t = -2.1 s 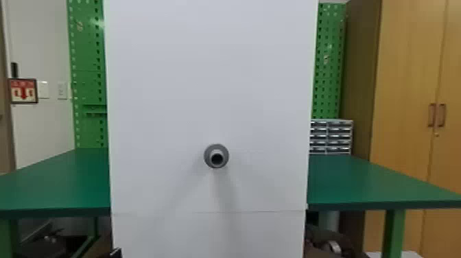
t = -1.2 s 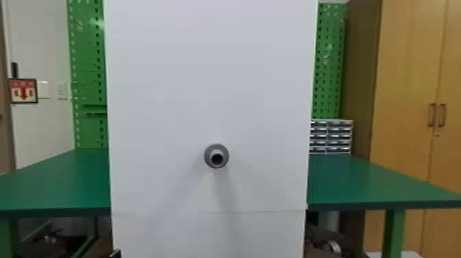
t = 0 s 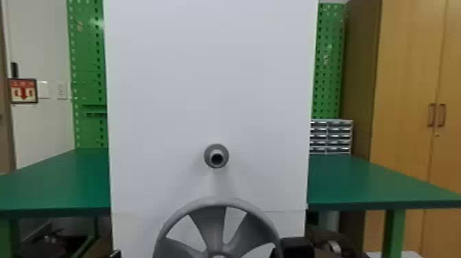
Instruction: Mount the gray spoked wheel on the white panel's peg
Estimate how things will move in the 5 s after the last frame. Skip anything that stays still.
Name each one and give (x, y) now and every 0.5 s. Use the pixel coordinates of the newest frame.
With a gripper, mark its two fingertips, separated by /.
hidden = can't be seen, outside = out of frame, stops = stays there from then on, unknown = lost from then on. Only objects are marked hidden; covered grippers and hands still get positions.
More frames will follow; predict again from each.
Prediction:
gray spoked wheel: (218, 257) (211, 227) (207, 199) (207, 182) (212, 169) (218, 161) (218, 159) (219, 158) (221, 157) stops
left gripper: (120, 252)/(151, 257) (120, 252)/(151, 257) (120, 253)/(151, 257) (120, 253)/(152, 257) (122, 253)/(154, 257) (125, 252)/(156, 257) (127, 252)/(158, 257) stops
right gripper: (271, 256)/(280, 254) (266, 221)/(275, 220) (265, 197)/(275, 196) (267, 182)/(277, 182) (272, 171)/(282, 171) (277, 165)/(287, 165) stops

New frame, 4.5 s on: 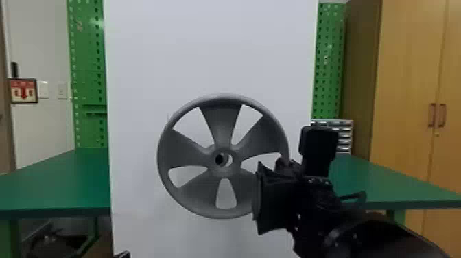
right gripper: (279, 164)/(289, 164) (276, 164)/(287, 164) (274, 164)/(284, 164) (272, 164)/(282, 164) (271, 164)/(280, 165) (269, 165)/(279, 166) (267, 165)/(277, 167) (267, 164)/(276, 166) stops

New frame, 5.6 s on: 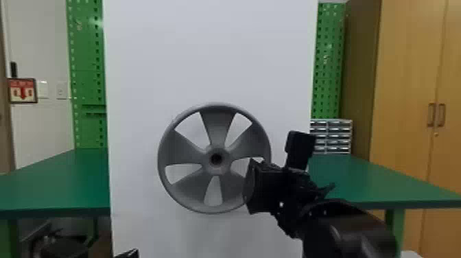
right gripper: (262, 164)/(272, 166) (263, 163)/(272, 165) (263, 163)/(272, 166) (262, 164)/(272, 167) (261, 163)/(272, 167) (258, 159)/(274, 166) (253, 159)/(275, 169) (249, 160)/(276, 171) (244, 165)/(274, 177) (241, 195)/(277, 205) (240, 242)/(281, 246)

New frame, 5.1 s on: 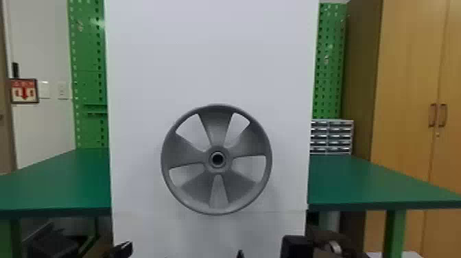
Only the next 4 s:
left gripper: (131, 243)/(165, 257) (133, 242)/(168, 257) (135, 242)/(170, 257) (137, 244)/(171, 257) (137, 245)/(171, 257) (138, 246)/(172, 257) stops

